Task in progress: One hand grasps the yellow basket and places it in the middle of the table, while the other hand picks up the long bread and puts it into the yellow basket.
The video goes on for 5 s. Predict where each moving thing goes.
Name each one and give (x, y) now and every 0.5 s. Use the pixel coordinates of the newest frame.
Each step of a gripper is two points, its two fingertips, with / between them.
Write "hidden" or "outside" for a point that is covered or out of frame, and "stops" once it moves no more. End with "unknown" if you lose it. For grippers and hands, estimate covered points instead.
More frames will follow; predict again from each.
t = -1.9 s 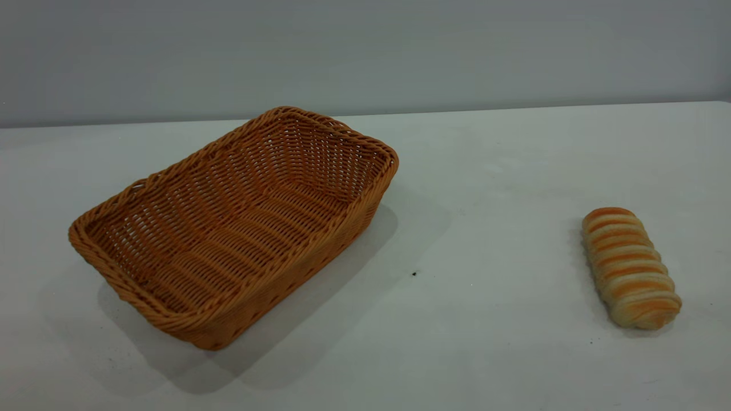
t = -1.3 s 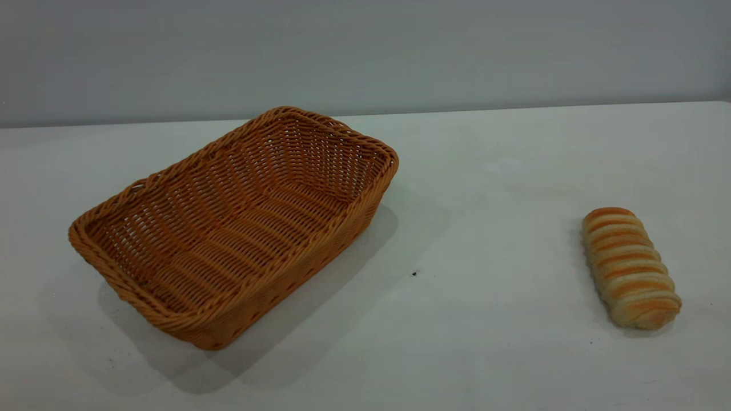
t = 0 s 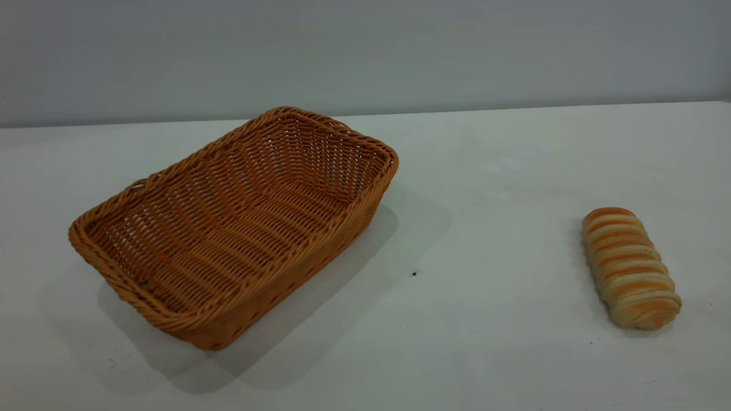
woven wicker basket: (238, 227) (238, 227) (238, 227) (238, 227) (238, 227) (238, 227) (238, 227) (252, 229) (285, 234) (327, 217) (364, 243)
robot's left gripper: outside outside outside outside outside/(66, 235) (47, 259)/(112, 237) (59, 290)/(123, 269) (108, 302)/(142, 288) (130, 287)/(143, 282) (186, 216)/(196, 212) (233, 224)/(242, 222)

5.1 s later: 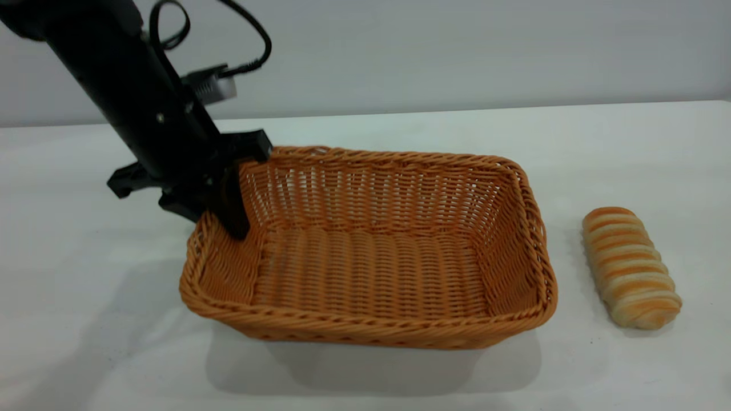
long striped bread: (630, 268) (630, 268) (630, 268) (630, 268) (630, 268) (630, 268) (630, 268) (630, 268) (630, 267) (635, 244) (616, 159)
robot's left gripper: (232, 233)/(241, 231) (222, 240)/(249, 235) (185, 201)/(238, 199) (155, 122)/(206, 124) (96, 53)/(152, 59) outside outside outside outside outside outside
robot's right gripper: outside outside outside outside (677, 212)/outside (634, 236)/(683, 228) (614, 253)/(660, 246) (614, 262)/(650, 256) (632, 259)/(636, 258) (637, 247)/(639, 247) (660, 123)/(662, 122)

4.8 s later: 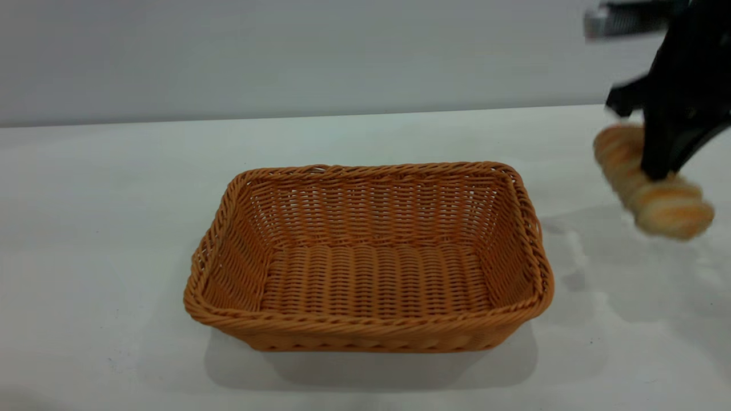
long striped bread: (651, 183) (540, 110) (437, 219) (436, 241) stops
robot's right gripper: (655, 171)/(657, 170) (545, 95)/(547, 95) (445, 209)/(446, 208) (427, 221)/(457, 201) (450, 124)/(481, 101) (558, 2)/outside outside outside outside outside outside

